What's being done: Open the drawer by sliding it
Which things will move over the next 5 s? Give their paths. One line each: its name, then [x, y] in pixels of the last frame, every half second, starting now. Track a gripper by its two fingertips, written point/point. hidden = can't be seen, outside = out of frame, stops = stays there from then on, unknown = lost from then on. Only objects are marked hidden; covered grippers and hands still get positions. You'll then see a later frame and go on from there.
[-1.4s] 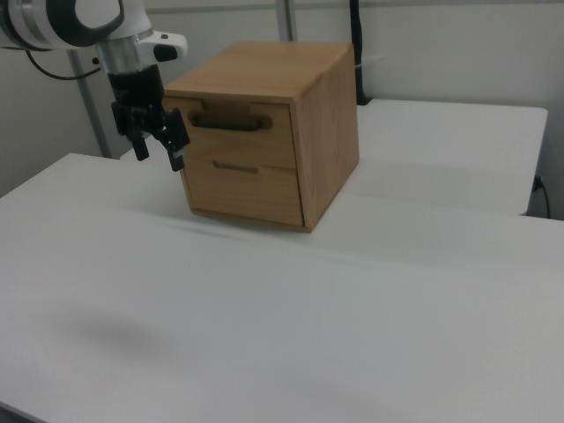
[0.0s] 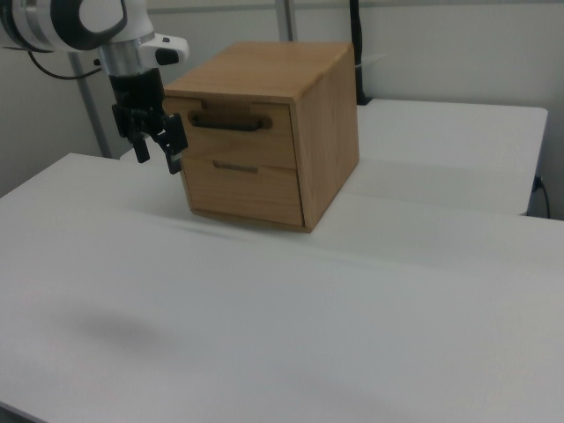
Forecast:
wooden drawer with black handle: [233, 132] [233, 132] [233, 132] [233, 132] [232, 133] [228, 139] [222, 148] [210, 161] [199, 173] stops
gripper: [177, 172]/[148, 162] [195, 161]/[166, 146] [214, 148]/[215, 115] [224, 148]/[232, 118] [227, 138]/[230, 127] [227, 136]/[228, 130] [205, 155]/[207, 149] [177, 182]/[178, 176] [170, 192]/[171, 186] [162, 194]/[163, 188] [154, 190]/[152, 175]

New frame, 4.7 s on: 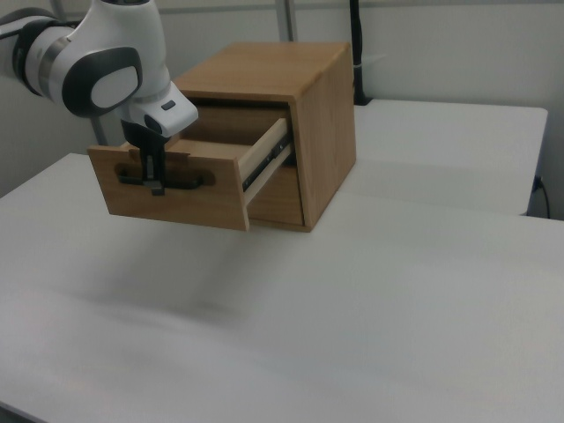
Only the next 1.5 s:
wooden drawer with black handle: [191, 176] [199, 170] [207, 164] [212, 160]
gripper: [161, 194]/[161, 187] [159, 181]/[156, 157] [163, 173]/[161, 139] [145, 169]/[124, 145]

